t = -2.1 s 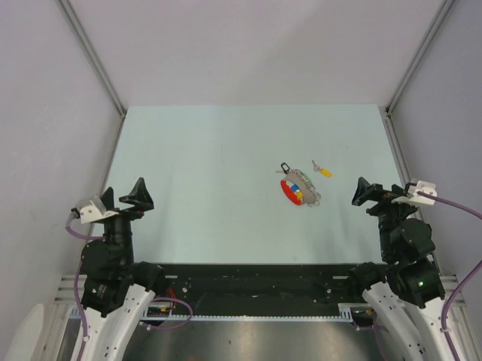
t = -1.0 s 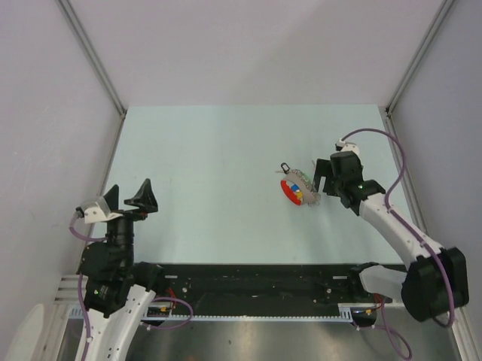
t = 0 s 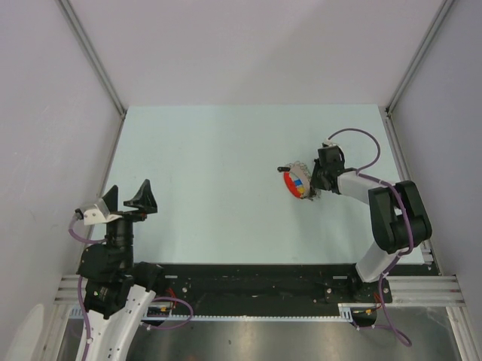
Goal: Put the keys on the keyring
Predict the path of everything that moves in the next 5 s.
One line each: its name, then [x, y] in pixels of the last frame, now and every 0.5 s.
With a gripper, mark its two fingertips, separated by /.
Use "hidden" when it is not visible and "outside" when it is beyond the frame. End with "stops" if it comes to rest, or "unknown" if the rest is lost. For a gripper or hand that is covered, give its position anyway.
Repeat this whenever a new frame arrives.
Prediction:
red-handled metal keyring holder: [300, 181] [288, 184] [268, 191] [263, 209] [261, 222] [263, 211] [270, 210] hidden [277, 205] [280, 203] [282, 203]
key with black tag: [285, 169] hidden hidden hidden [241, 202] [243, 202] [245, 205] [245, 205] [249, 206] stops
robot's left gripper: [117, 184]/[146, 179] [117, 184]/[147, 179] [117, 184]/[147, 179] [118, 184]/[147, 179] [123, 182]/[153, 178] [129, 181]/[158, 177] [158, 177]/[185, 180] [164, 181]/[190, 184] [160, 180]/[187, 184] [158, 181]/[185, 184] [156, 181]/[184, 184]
robot's right gripper: [313, 183]/[314, 183] [312, 165]/[312, 165] [268, 181]/[270, 180] [252, 207]/[264, 199] [248, 231]/[261, 222] [268, 231]/[284, 228] [279, 212]/[293, 209] [248, 224]/[260, 219] [280, 213]/[295, 211] [261, 211]/[268, 209] [257, 207]/[261, 206]

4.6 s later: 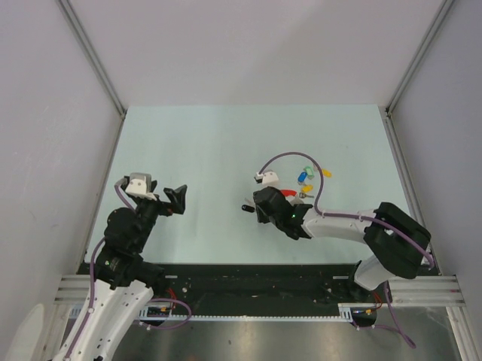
red-handled metal keyring holder: [282, 203] [282, 203] [281, 202] [275, 207] [267, 212] [260, 213] [251, 212] [245, 214] [243, 214] [243, 197] [246, 197]
key with black tag: [249, 206] [249, 207] [248, 208] [244, 213] [243, 218] [252, 219] [257, 220] [243, 214] [243, 213] [245, 200] [248, 205]
robot's left gripper: [157, 181]/[185, 184] [156, 181]/[184, 184] [156, 181]/[184, 184] [157, 181]/[185, 184] [161, 181]/[189, 186] [182, 180]/[205, 194] [208, 172]/[224, 191] [220, 174]/[232, 194] [222, 173]/[234, 192] [185, 163]/[208, 179] [179, 162]/[204, 177]
robot's right gripper: [258, 209]/[262, 207] [258, 209]/[262, 208] [258, 208]/[262, 207] [251, 220]/[251, 220] [260, 227]/[260, 227] [258, 214]/[258, 214] [259, 195]/[259, 195] [255, 197]/[255, 197] [253, 195]/[253, 195] [242, 185]/[242, 185] [254, 204]/[254, 204]

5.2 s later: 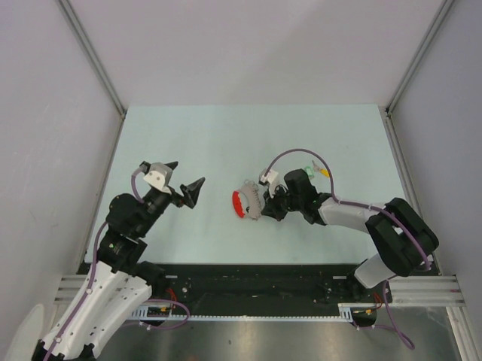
robot's left gripper: [179, 162]/[204, 177] [181, 163]/[206, 178] [181, 164]/[206, 178] [181, 164]/[206, 179] [182, 164]/[206, 179] [182, 165]/[207, 179] [203, 184]/[226, 188] [226, 213]/[250, 210] [256, 223]/[265, 221] [257, 228]/[264, 225] [257, 224]/[263, 221]
robot's right gripper: [261, 212]/[261, 212] [271, 213]/[279, 209] [261, 217]/[269, 216] [261, 221]/[265, 221] [257, 220]/[261, 220] [257, 210]/[262, 209] [278, 197]/[293, 195] [298, 201]/[322, 201] stops

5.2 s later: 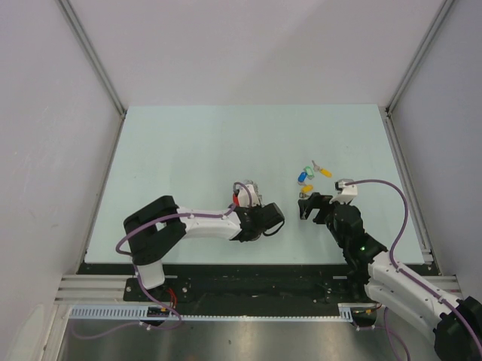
red-handled metal keyring holder: [249, 199] [248, 199] [241, 186] [241, 185] [240, 187] stops
robot's left gripper: [257, 222]/[263, 220] [255, 220]/[259, 219] [232, 209]/[237, 207] [233, 204]/[239, 203] [232, 204]/[236, 205] [229, 206]/[235, 208] [231, 204]/[237, 205] [235, 205]/[238, 206] [236, 205]/[237, 206] [237, 202]/[237, 202] [236, 188]/[236, 188]
robot's right gripper: [300, 200]/[323, 201] [297, 201]/[319, 201] [293, 205]/[314, 203] [290, 207]/[311, 204] [289, 208]/[309, 205] [288, 209]/[308, 205] [287, 208]/[308, 204] [287, 208]/[307, 204] [287, 209]/[307, 205] [284, 210]/[304, 205] [268, 214]/[285, 199]

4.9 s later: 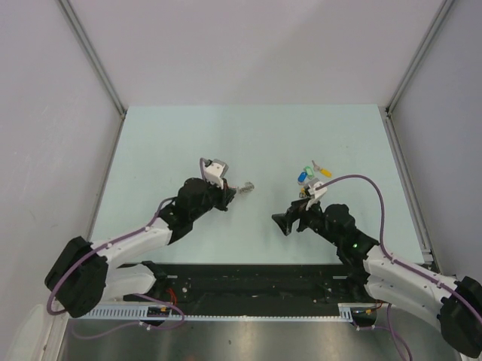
red-handled metal keyring holder: [240, 189] [245, 193] [250, 201] [251, 199] [250, 200] [253, 203] [255, 208] [263, 197] [265, 194] [254, 203] [248, 208]
robot's left gripper: [235, 190]/[235, 190] [241, 189]/[241, 189] [247, 192]/[247, 192] [250, 192]/[250, 192] [251, 193]/[251, 193] [252, 194]/[252, 194] [252, 195]/[252, 195] [238, 174]/[254, 190] [230, 158]/[246, 183] [234, 172]/[244, 199] [242, 183]/[247, 202]
robot's right gripper: [273, 215]/[291, 203] [266, 197]/[282, 181] [256, 193]/[267, 181] [253, 192]/[261, 181] [253, 191]/[259, 183] [253, 190]/[259, 182] [253, 190]/[254, 188] [262, 178]/[262, 178] [267, 177]/[267, 177] [258, 187]/[258, 187] [250, 198]/[250, 198]

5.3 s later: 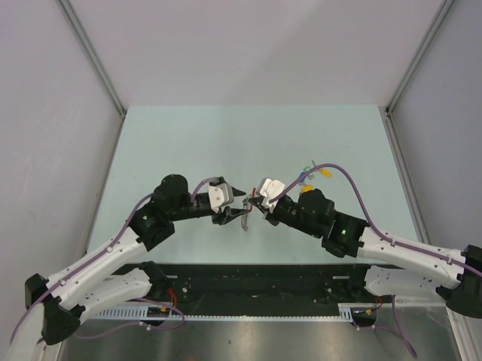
red-handled metal keyring holder: [248, 210] [248, 213] [249, 211] [249, 212] [249, 214] [249, 212] [249, 210] [250, 211] [248, 210] [242, 204] [233, 195]
robot's left gripper: [246, 193]/[249, 209] [243, 194]/[246, 202] [245, 197]/[246, 202] [247, 200]/[248, 204] [248, 202]/[248, 203] [248, 201]/[248, 201] [247, 197]/[247, 197] [247, 197]/[247, 197] [246, 199]/[246, 199] [237, 184]/[237, 184] [227, 178]/[227, 178]
robot's right gripper: [249, 199]/[249, 199] [249, 200]/[249, 200] [249, 199]/[249, 199] [250, 199]/[250, 199] [249, 199]/[249, 199] [250, 200]/[253, 195] [261, 189]/[267, 183] [251, 192]/[257, 187] [244, 194]/[251, 188] [280, 171]/[289, 168] [304, 187]/[310, 187]

